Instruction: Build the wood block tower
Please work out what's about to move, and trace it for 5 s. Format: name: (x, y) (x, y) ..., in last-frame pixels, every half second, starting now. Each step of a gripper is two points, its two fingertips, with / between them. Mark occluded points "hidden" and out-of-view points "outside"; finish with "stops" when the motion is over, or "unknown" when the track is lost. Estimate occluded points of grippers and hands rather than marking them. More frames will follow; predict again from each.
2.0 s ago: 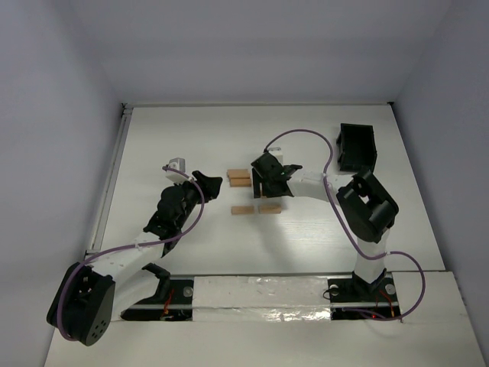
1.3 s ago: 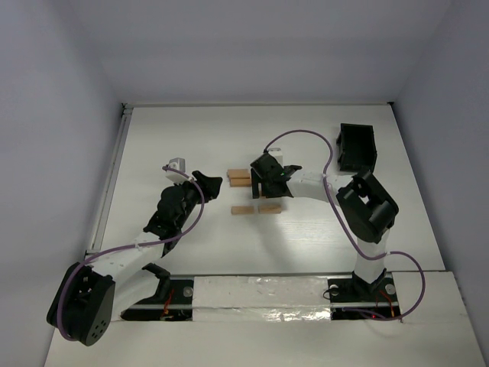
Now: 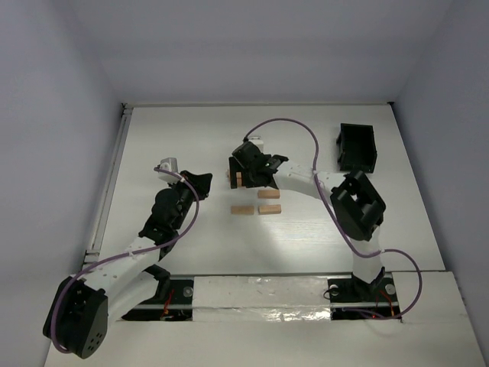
wooden block: (241, 183) (241, 183) (241, 183) (241, 186) (242, 192) stops
robot's right gripper: (235, 182)/(259, 180) (231, 185)/(254, 182) (228, 184)/(252, 181) (232, 185)/(252, 183) (231, 195)/(251, 193) (233, 196)/(253, 194) (232, 195)/(253, 193) (232, 194)/(253, 192) (232, 194)/(254, 192) (232, 194)/(255, 192) (232, 185)/(253, 183)

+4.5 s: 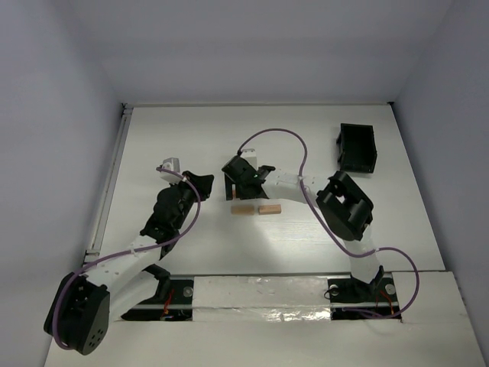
wooden block: hidden hidden hidden (270, 179) (270, 179) (271, 176) (275, 173) (288, 171) (301, 179) (304, 190) (306, 196)
wooden block: hidden hidden hidden (270, 175) (270, 174) (273, 171) (278, 168) (294, 164) (308, 173) (311, 183) (313, 190)
robot's right gripper: (232, 194)/(255, 192) (232, 185)/(253, 183) (254, 170)/(275, 171) (262, 174)/(285, 170) (268, 181)/(290, 174) (267, 177)/(288, 167) (266, 172)/(277, 167) (290, 166)/(303, 167) (300, 173)/(313, 175) (300, 191)/(318, 192) (303, 174)/(327, 179)

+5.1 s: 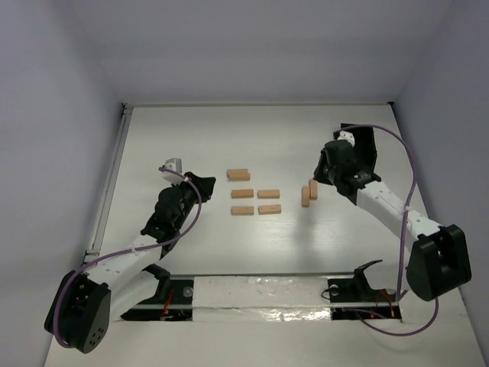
wooden block: (313, 190) (313, 190) (313, 190) (313, 190) (313, 190) (316, 184) (308, 179) (282, 188) (267, 195) (262, 198) (267, 196)
robot's right gripper: (314, 171)/(319, 172) (307, 181)/(315, 183) (312, 182)/(325, 186) (308, 180)/(320, 183) (310, 182)/(319, 184) (314, 180)/(320, 182) (313, 166)/(319, 167) (275, 183)/(281, 183) (263, 188)/(269, 188) (257, 193)/(264, 192) (265, 187)/(271, 187)

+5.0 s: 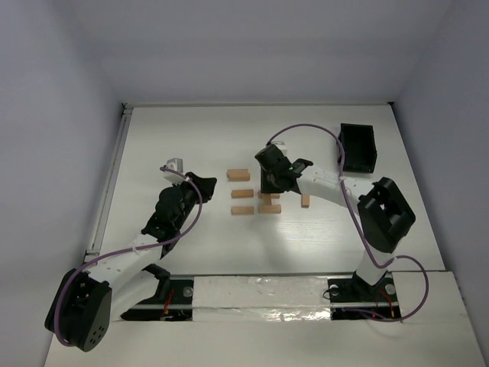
wooden block: (267, 196) (276, 199) stops
robot's right gripper: (264, 188)/(271, 188) (274, 192)/(281, 192) (275, 191)/(282, 192) (274, 193)/(281, 193) (274, 193)/(280, 193) (273, 194)/(280, 194) (272, 193)/(282, 193) (292, 183)/(292, 183) (300, 189)/(313, 191) (303, 192)/(312, 194) (302, 194)/(309, 195)

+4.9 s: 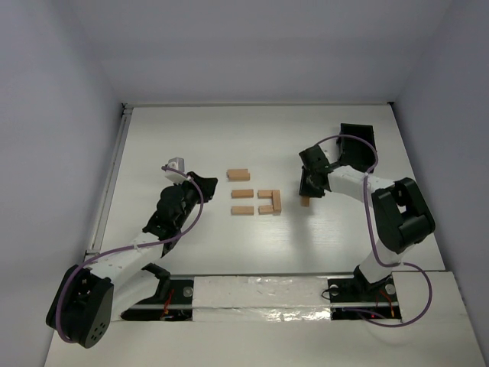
wooden block: (306, 196) (306, 189) (269, 193) (261, 197) (257, 198) stops
robot's right gripper: (303, 194)/(309, 195) (301, 185)/(308, 186) (264, 188)/(270, 188) (253, 197)/(259, 196) (255, 195)/(262, 195) (256, 199)/(263, 200) stops

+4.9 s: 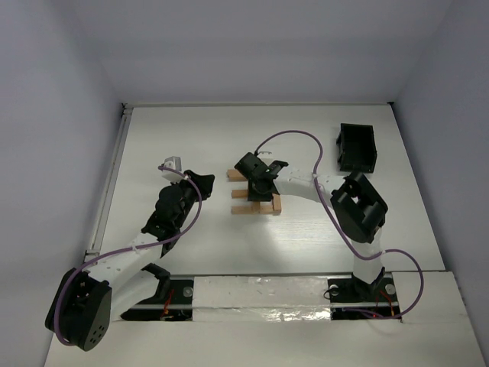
wooden block: (239, 177) (239, 177) (239, 177) (239, 177) (239, 177) (239, 177) (240, 176) (242, 175) (280, 163) (293, 162) (294, 167)
robot's right gripper: (253, 198)/(260, 199) (253, 198)/(261, 198) (253, 198)/(262, 198) (249, 192)/(264, 192) (240, 177)/(247, 177) (227, 178)/(251, 177) (230, 176)/(253, 175) (232, 174)/(252, 174) (270, 157)/(290, 161) (292, 162)/(311, 165) (284, 165)/(305, 170)

